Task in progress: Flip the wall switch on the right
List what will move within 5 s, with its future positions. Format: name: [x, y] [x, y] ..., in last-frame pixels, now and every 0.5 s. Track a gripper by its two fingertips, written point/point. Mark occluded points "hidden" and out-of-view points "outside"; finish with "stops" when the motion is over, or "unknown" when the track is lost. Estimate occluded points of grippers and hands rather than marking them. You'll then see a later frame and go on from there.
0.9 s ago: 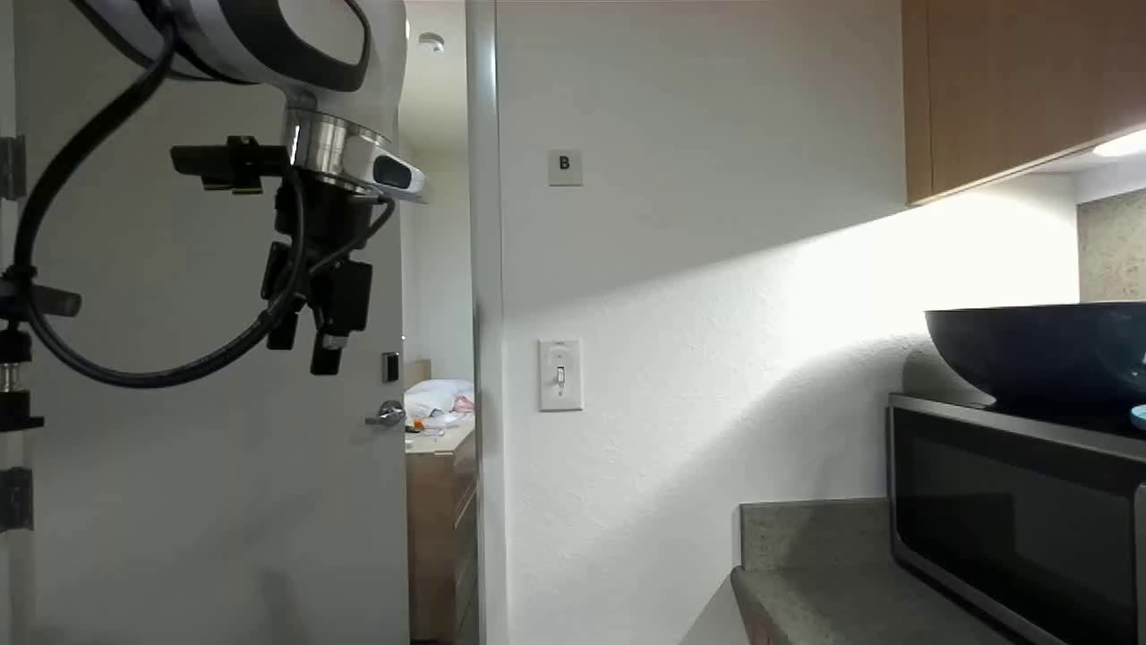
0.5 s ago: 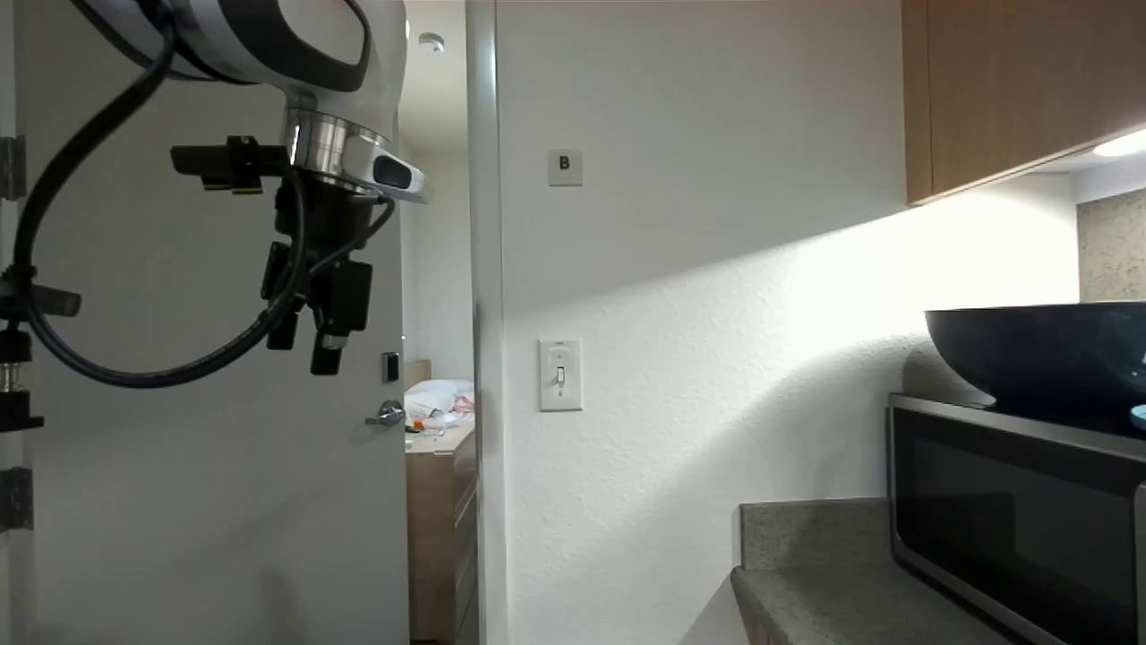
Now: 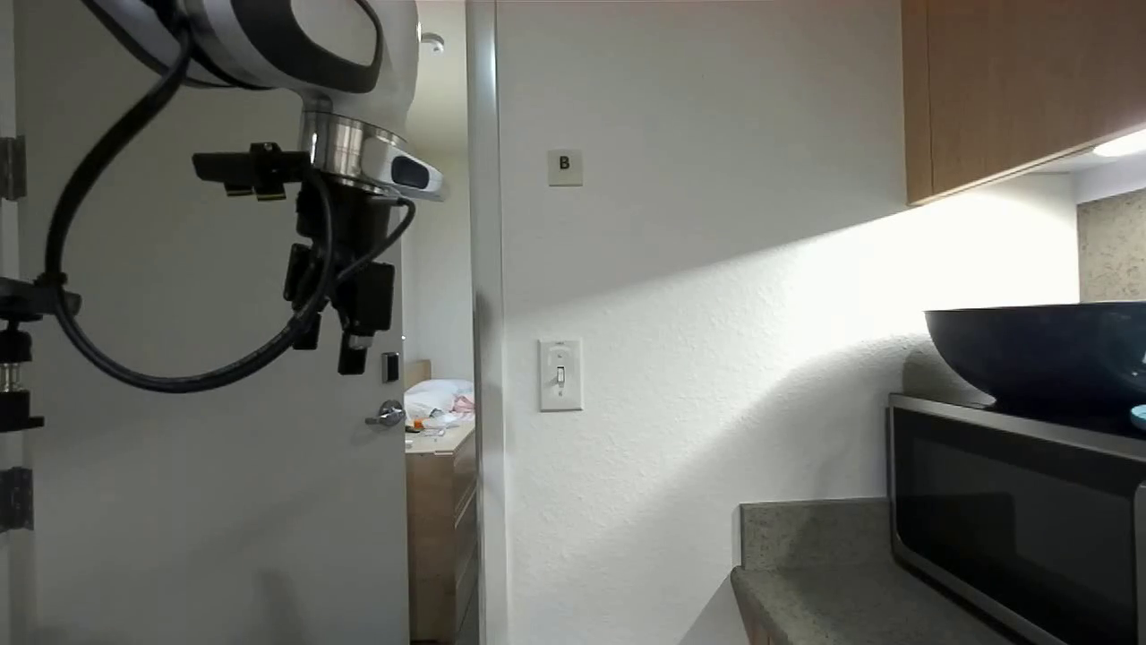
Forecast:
gripper: [351, 374]/[309, 352] [435, 362]/[385, 345] [442, 364]/[392, 348] [529, 360]/[482, 343] [568, 387]/[522, 367] [570, 389]/[525, 370] [586, 425]/[543, 404] [587, 431]/[545, 409] [589, 414]/[548, 393] stops

